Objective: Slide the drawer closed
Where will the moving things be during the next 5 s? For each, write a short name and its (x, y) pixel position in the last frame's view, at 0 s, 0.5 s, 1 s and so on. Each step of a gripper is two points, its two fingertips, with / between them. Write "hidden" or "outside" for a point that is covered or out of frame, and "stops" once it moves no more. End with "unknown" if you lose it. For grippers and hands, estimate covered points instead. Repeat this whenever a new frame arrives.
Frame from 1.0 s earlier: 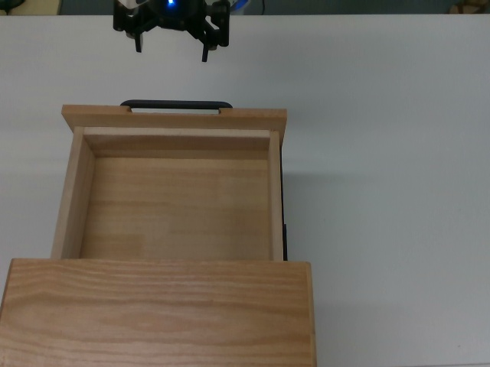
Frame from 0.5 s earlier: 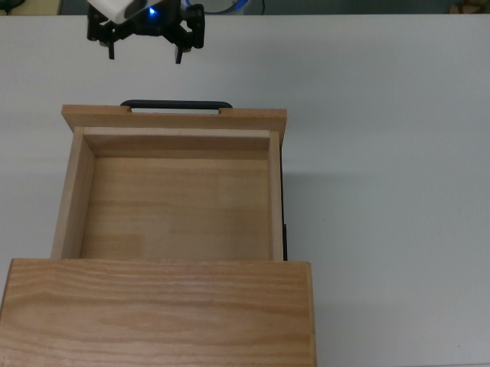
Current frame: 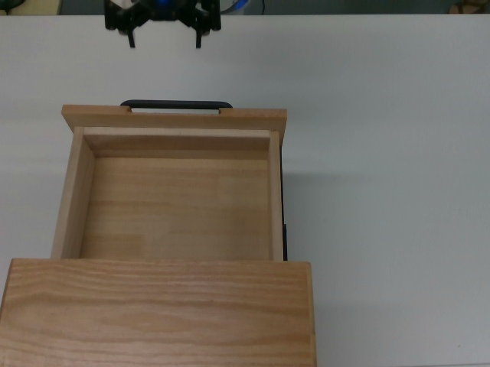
wooden drawer with black handle: (173, 191) (173, 191) (173, 191) (173, 191) (173, 191) (173, 191) (172, 206) (168, 246) (165, 289) (162, 326) (160, 340)
gripper: (136, 44)/(196, 45) outside/(199, 6) (159, 7)/(203, 29) (161, 23)/(207, 52) (152, 45)/(190, 57) (177, 84)/(183, 86) (188, 121)/(189, 121) (188, 163)/(189, 163) (183, 204)/(184, 204) (188, 239)/(188, 239) (193, 253)/(193, 253)

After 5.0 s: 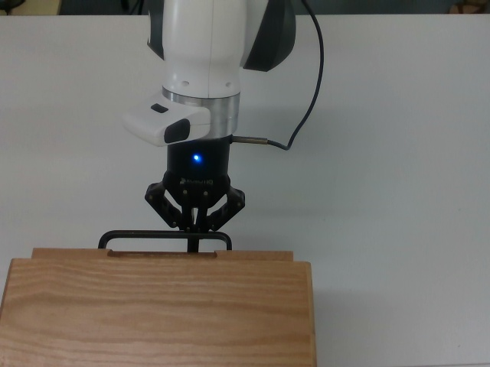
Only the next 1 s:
gripper: (193, 253)/(193, 253) (182, 215)/(183, 215) (189, 122)/(190, 122)

